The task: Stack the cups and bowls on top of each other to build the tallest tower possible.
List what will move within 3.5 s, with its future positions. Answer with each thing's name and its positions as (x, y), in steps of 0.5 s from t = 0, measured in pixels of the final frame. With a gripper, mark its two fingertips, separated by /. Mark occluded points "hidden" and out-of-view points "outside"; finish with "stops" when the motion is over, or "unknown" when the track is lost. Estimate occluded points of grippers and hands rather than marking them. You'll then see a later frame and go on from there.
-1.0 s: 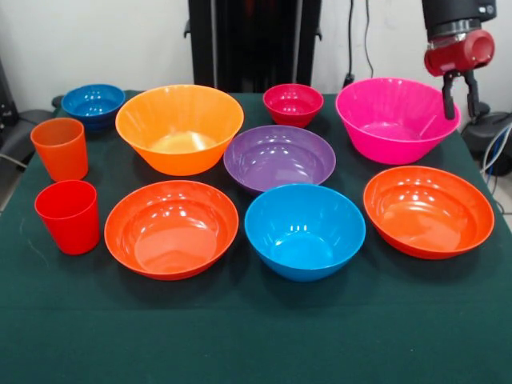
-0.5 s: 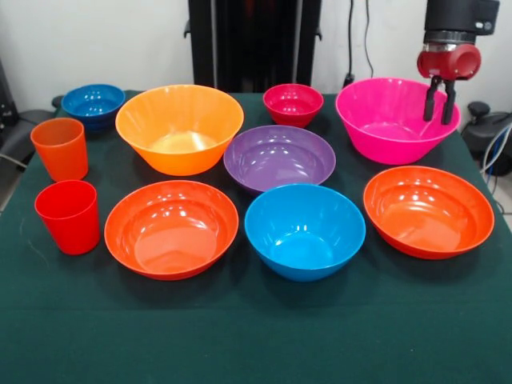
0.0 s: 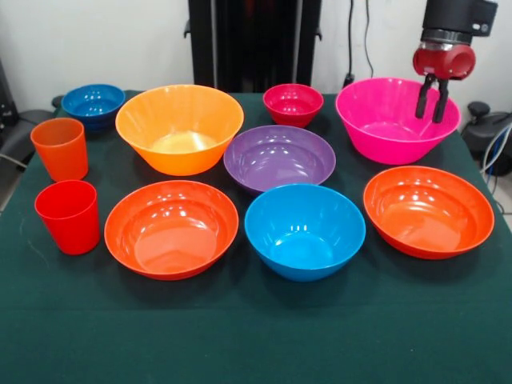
gripper: (430, 123)/(417, 119) (422, 134)/(409, 130) (434, 109)/(416, 108) (442, 74)/(418, 75) (467, 84)/(440, 87) (492, 103)/(463, 106) (464, 117)/(436, 118) (430, 122)/(405, 121)

